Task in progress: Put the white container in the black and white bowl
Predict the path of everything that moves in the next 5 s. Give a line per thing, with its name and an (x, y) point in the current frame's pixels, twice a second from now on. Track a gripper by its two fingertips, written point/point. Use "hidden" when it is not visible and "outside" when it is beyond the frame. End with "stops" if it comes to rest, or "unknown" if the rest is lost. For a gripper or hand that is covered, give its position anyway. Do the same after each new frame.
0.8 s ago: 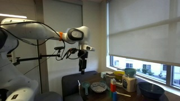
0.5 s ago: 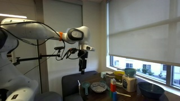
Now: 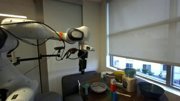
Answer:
small white container: (103, 75) (103, 75) (103, 75) (103, 75) (103, 75) (103, 75) (103, 75) (103, 75) (103, 75) (103, 75) (105, 70)
gripper: (83, 74)/(81, 72) (88, 71)/(86, 69) (91, 67)/(89, 65) (91, 67)/(90, 65) (99, 72)/(97, 70) (102, 71)/(99, 68) (103, 70)/(100, 67) (104, 72)/(101, 69) (105, 75)/(101, 72) (105, 76)/(102, 74) (105, 75)/(102, 74)

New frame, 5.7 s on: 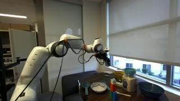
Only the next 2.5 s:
small white container: (107, 62) (103, 61) (98, 67) (98, 78) (98, 83) (99, 85)
gripper: (109, 64)/(107, 63) (104, 62)/(102, 61) (97, 71)/(96, 69) (98, 80)/(98, 77) (97, 84)/(98, 81) (98, 87)/(99, 84)

